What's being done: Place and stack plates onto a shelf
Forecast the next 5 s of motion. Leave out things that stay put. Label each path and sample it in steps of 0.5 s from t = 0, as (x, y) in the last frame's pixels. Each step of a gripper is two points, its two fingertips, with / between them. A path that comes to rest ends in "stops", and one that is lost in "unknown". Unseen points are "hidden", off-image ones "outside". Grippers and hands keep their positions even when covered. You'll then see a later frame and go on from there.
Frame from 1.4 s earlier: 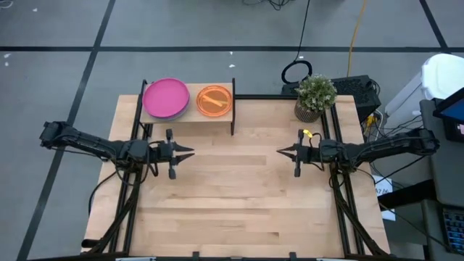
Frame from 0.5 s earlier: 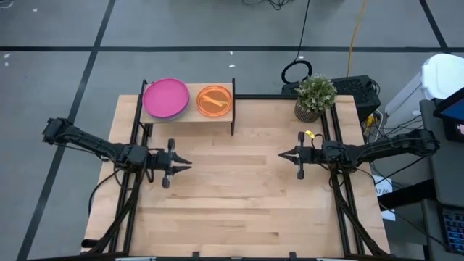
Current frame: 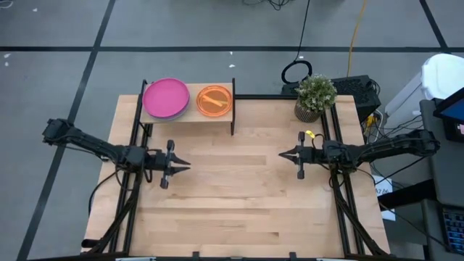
robot's left gripper: (190, 165)/(190, 169) (184, 163)/(183, 166) (180, 156)/(180, 159) (180, 150)/(181, 154) (181, 154)/(181, 157) (181, 152)/(181, 155) stops
robot's right gripper: (279, 155)/(279, 155) (279, 156)/(279, 156) (279, 159)/(279, 159) (280, 159)/(280, 159) (280, 158)/(280, 158) (281, 153)/(281, 153) (284, 151)/(284, 151) (285, 156)/(285, 156) (290, 162)/(290, 162) (289, 154)/(289, 154) (289, 153)/(289, 153)

